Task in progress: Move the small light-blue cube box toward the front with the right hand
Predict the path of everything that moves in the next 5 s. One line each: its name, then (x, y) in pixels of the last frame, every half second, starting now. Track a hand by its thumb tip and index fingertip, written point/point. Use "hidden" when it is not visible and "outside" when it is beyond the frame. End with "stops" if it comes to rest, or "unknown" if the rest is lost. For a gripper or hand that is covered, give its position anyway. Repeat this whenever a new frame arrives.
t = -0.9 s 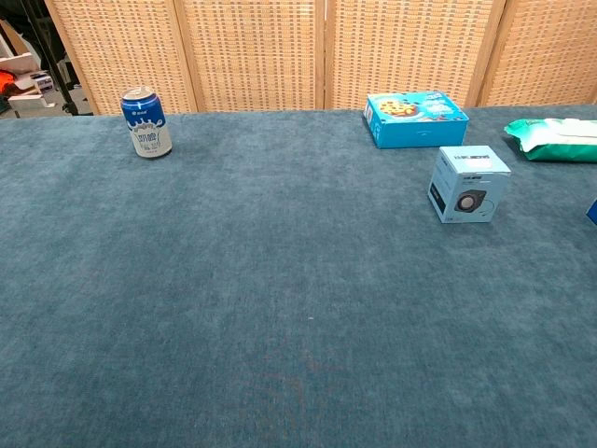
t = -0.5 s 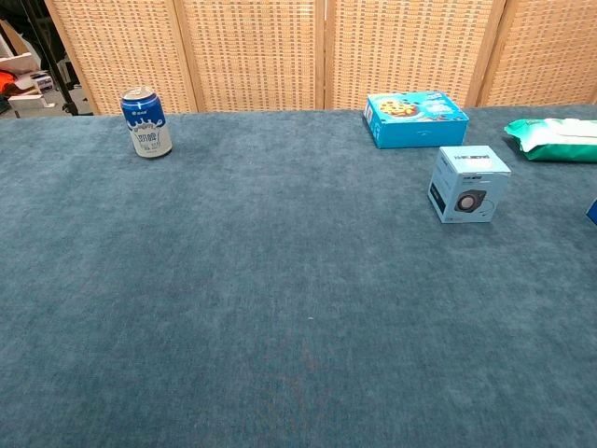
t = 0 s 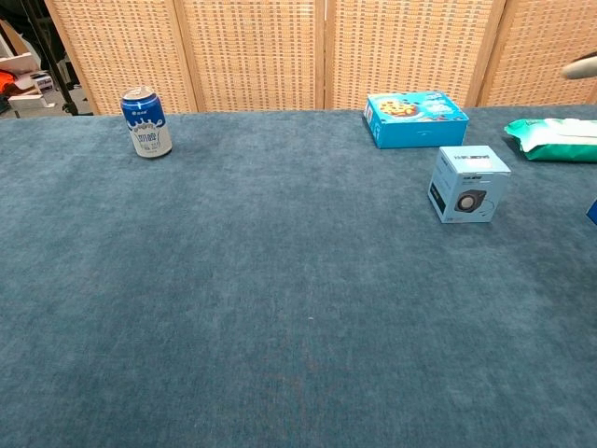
small light-blue cube box: (467, 184) (467, 184) (467, 184) (461, 174) (515, 241) (524, 280) (509, 271) (499, 259) (499, 260) (496, 245) (510, 291)
five-fingered robot hand: (595, 154)/(563, 72) (524, 187)/(475, 104) (486, 201)/(442, 139) (470, 188)/(445, 136) (532, 243)/(481, 192) (542, 276)/(456, 205) (543, 265)/(453, 177) (543, 293)/(454, 196) (516, 286)/(453, 210) (513, 260)/(451, 196) (524, 291)/(453, 250)

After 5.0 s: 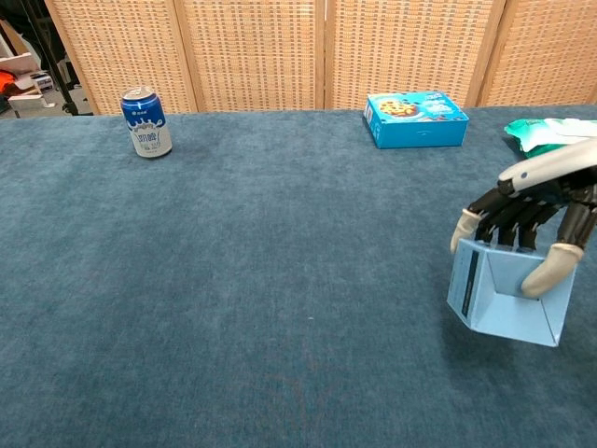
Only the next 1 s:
small light-blue cube box: (510, 291) (504, 306) (505, 280)
five-fingered robot hand: (524, 291)/(453, 250) (515, 309)/(431, 241) (509, 248)/(435, 173)

